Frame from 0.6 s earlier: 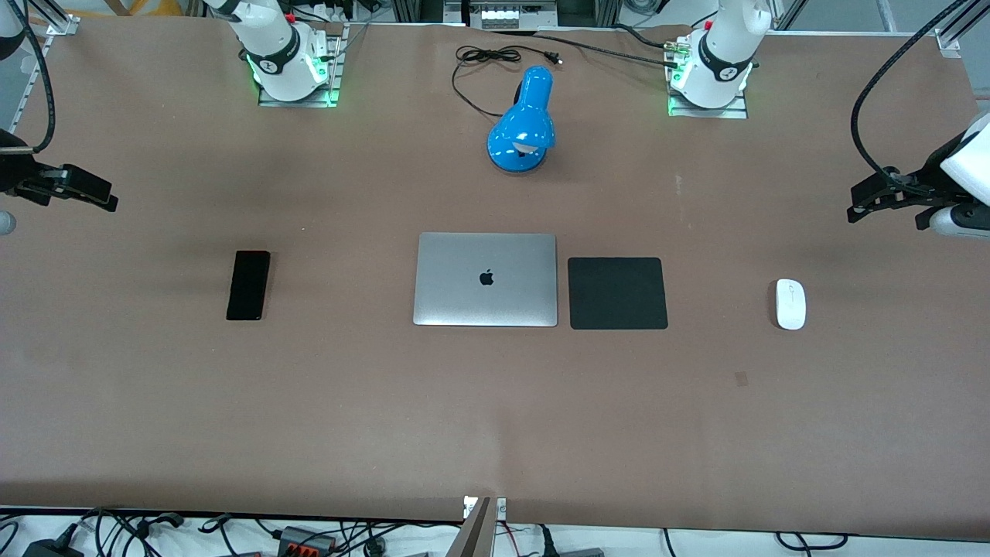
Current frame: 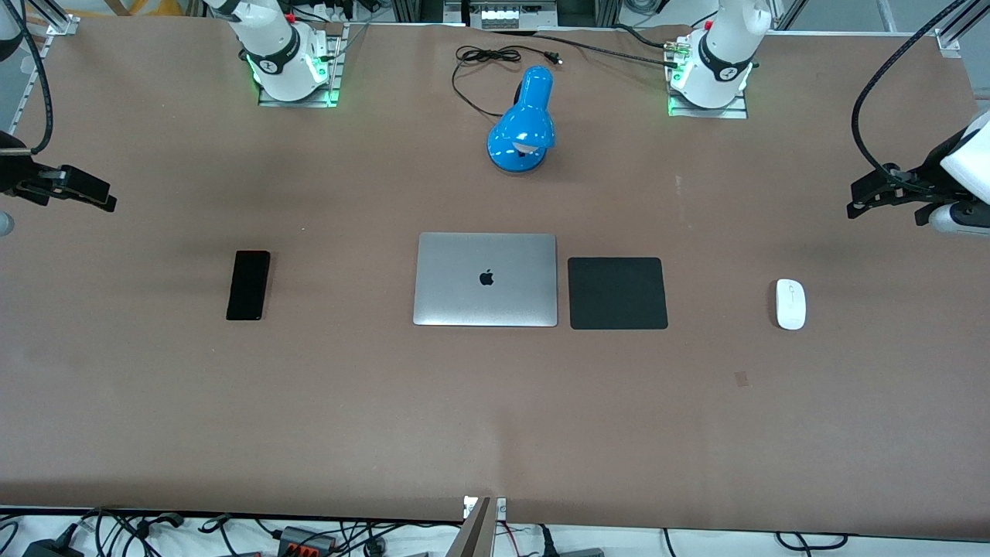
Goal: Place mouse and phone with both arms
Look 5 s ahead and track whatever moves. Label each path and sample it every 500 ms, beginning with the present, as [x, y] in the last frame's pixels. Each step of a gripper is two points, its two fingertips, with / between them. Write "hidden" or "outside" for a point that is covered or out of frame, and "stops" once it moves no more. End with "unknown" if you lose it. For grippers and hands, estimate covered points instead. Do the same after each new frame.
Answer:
black smartphone: [247, 285] [247, 285] [247, 285] [247, 285] [247, 285] [247, 285] [257, 285] [306, 286] [340, 286] [364, 286] [364, 286]
white computer mouse: [790, 303] [790, 303] [790, 303] [790, 303] [791, 303] [795, 307] [795, 304] [777, 272] [715, 271] [630, 288] [620, 290]
robot's left gripper: [851, 213]/[913, 219] [839, 212]/[898, 219] [810, 257]/[862, 262] [789, 306]/[834, 314] [775, 300]/[816, 309] [774, 302]/[804, 309] [787, 305]/[816, 311] [789, 260]/[821, 268] [668, 263]/[699, 265] [617, 285]/[645, 283] [599, 293]/[624, 292]
robot's right gripper: [51, 200]/[111, 205] [101, 222]/[154, 226] [173, 264]/[217, 265] [210, 280]/[250, 280] [224, 283]/[262, 284] [230, 282]/[268, 283] [234, 284]/[265, 284] [269, 289]/[302, 288] [349, 282]/[380, 281] [331, 290]/[371, 292] [162, 279]/[215, 281]

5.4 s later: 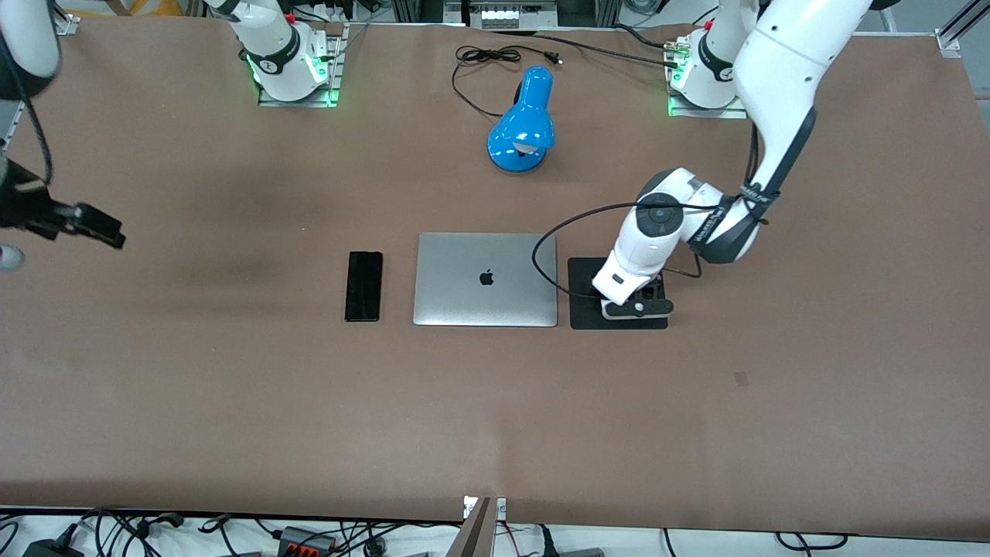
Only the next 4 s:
robot's left gripper: [598, 299]/[634, 297] [642, 299]/[690, 294] [714, 265]/[772, 267] [823, 208]/[885, 214] [834, 195]/[896, 202] stops
robot's right gripper: [61, 236]/[121, 244] [73, 220]/[131, 227] [62, 213]/[122, 219] [42, 206]/[101, 214] stops

